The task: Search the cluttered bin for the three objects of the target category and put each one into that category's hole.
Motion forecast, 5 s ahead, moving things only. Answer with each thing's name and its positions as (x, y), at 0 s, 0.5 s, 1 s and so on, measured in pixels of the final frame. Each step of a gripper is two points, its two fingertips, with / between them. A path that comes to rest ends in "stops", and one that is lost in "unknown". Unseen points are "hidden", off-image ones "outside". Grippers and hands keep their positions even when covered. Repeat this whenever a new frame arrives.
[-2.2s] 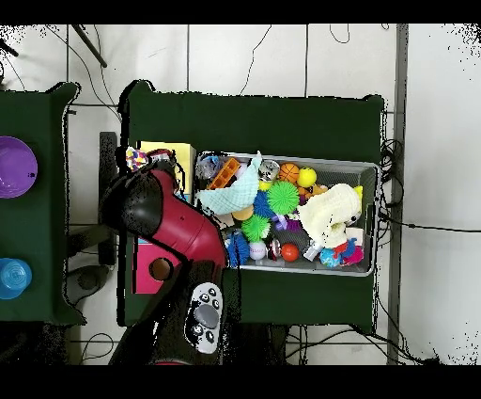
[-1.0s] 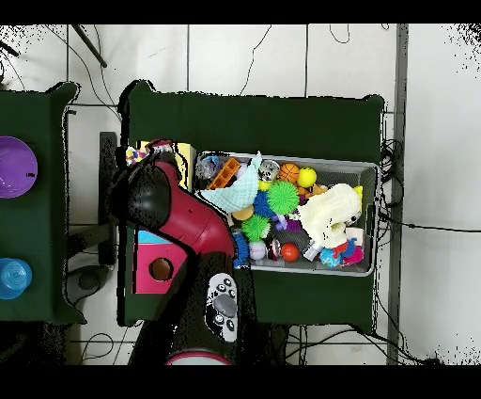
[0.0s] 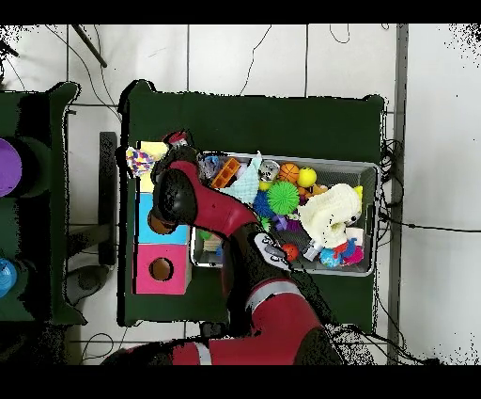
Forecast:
gripper: (186, 133)/(186, 133) (180, 131)/(180, 131) (168, 133)/(168, 133) (149, 133)/(149, 133) (127, 128)/(127, 128) (141, 123)/(141, 123) (156, 129)/(156, 129) (164, 138)/(164, 138) (171, 144)/(171, 144) (166, 146)/(166, 146) (162, 150)/(162, 150)

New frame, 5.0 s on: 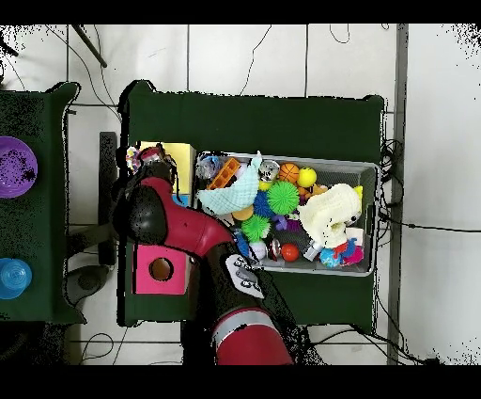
multicolored polka-dot cloth: (144, 160) (144, 160) (145, 162) (145, 163) (147, 162) (149, 161) (152, 161) (155, 161) (159, 163) stops
gripper: (160, 151)/(160, 151) (152, 155)/(152, 155) (153, 160)/(153, 160) (154, 160)/(154, 160) (158, 160)/(158, 160) (160, 160)/(160, 160) (163, 161)/(163, 161) (170, 166)/(170, 166) stops

